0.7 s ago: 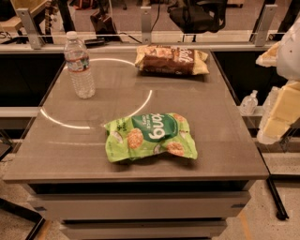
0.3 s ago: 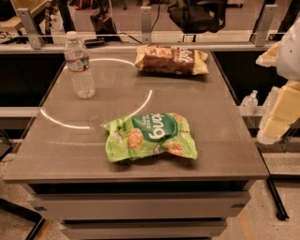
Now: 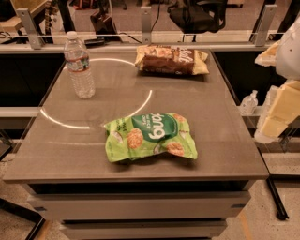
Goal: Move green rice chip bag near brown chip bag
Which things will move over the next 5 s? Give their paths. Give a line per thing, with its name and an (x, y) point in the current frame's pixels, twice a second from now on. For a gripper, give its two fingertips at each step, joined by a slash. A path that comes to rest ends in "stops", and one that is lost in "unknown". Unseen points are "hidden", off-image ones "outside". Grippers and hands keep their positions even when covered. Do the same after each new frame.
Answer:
green rice chip bag: (150, 137) (150, 137) (150, 137) (150, 137) (150, 137) (150, 137) (150, 137) (150, 137) (150, 137) (148, 138) (144, 138)
robot gripper: (262, 138)/(256, 61) (257, 139)/(254, 64) (243, 140)/(243, 68) (224, 145)/(226, 74) (195, 158)/(206, 85) (169, 169)/(192, 94) (159, 170)/(189, 98) (149, 170)/(184, 103) (142, 167)/(174, 109) (137, 162)/(164, 115) (136, 156)/(160, 119)

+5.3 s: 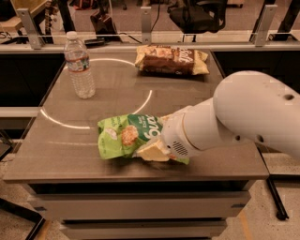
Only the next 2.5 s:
green rice chip bag: (142, 137) (150, 121) (156, 109) (159, 103) (160, 96) (162, 89)
robot gripper: (135, 153)/(158, 120) (142, 136)/(161, 109) (148, 124)/(166, 100) (151, 118)/(169, 95) (152, 109)/(169, 88) (154, 101)/(171, 81)

